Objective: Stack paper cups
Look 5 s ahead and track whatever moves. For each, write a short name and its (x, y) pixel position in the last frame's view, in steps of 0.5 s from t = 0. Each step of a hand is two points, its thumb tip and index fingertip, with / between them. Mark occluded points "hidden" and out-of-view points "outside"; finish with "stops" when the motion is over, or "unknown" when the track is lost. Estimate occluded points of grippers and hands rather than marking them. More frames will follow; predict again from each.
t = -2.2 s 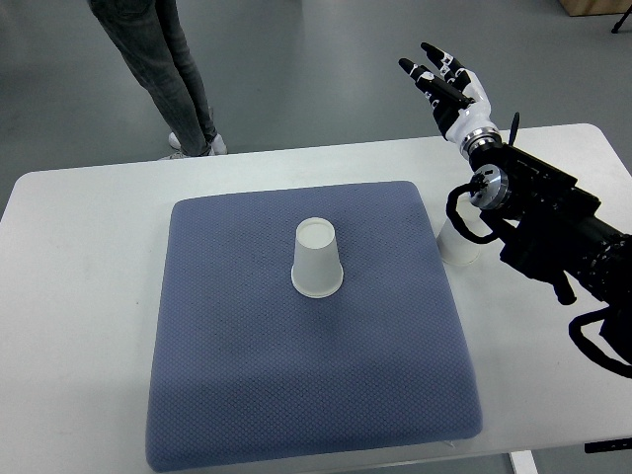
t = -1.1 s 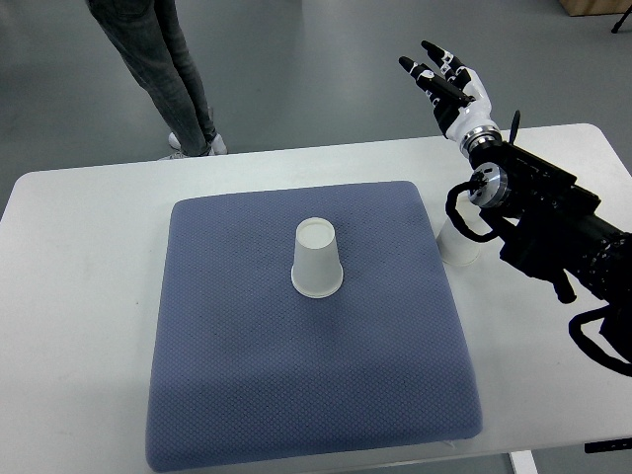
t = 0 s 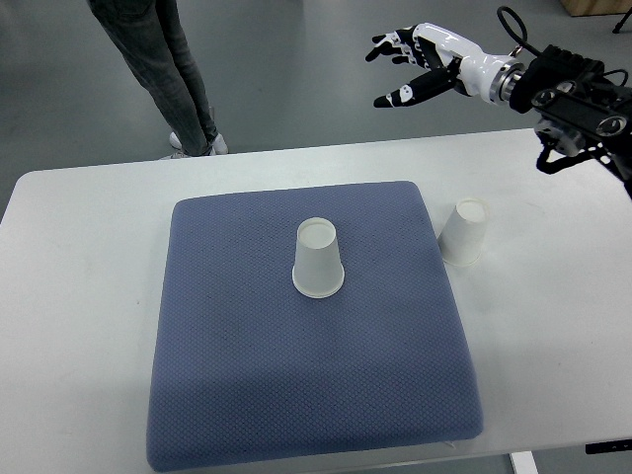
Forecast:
white paper cup: (463, 232) (463, 232) (463, 232) (463, 232) (463, 232) (464, 233) (465, 233) (466, 235) (463, 227) (447, 183) (426, 151)
black and white robot hand: (375, 103)/(366, 58) (419, 159)/(397, 124) (463, 215)/(429, 190) (478, 233)/(444, 209) (478, 246)/(446, 221) (476, 251)/(445, 225) (474, 254)/(444, 228) (467, 252)/(443, 230) (458, 241)/(438, 222) (443, 197)/(421, 178) (423, 166)/(400, 147)

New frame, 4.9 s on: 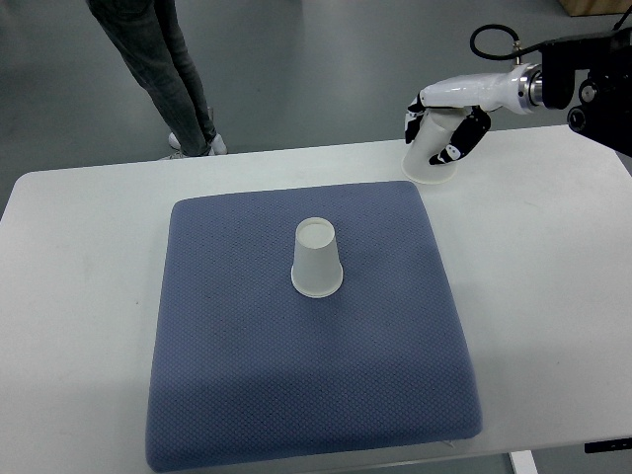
white paper cup: (433, 147) (394, 167) (355, 187) (316, 206) (319, 213) (321, 223) (318, 241) (317, 253) stops
black and white robot hand: (431, 162)/(408, 142) (393, 183)/(367, 164) (356, 203)/(327, 186) (318, 224)/(286, 208) (321, 231)/(290, 215) (324, 234)/(293, 220) (330, 226)/(294, 211) (328, 192)/(291, 170) (313, 118)/(282, 79) (354, 33)/(336, 13) (393, 19)/(382, 14)

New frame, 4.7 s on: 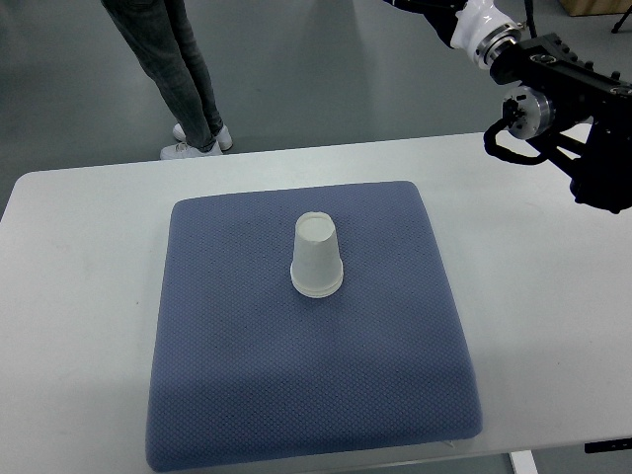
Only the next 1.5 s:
black and white robot hand: (387, 1)/(373, 0) (398, 32)/(387, 23) (409, 63)/(402, 47) (420, 95)/(416, 70)

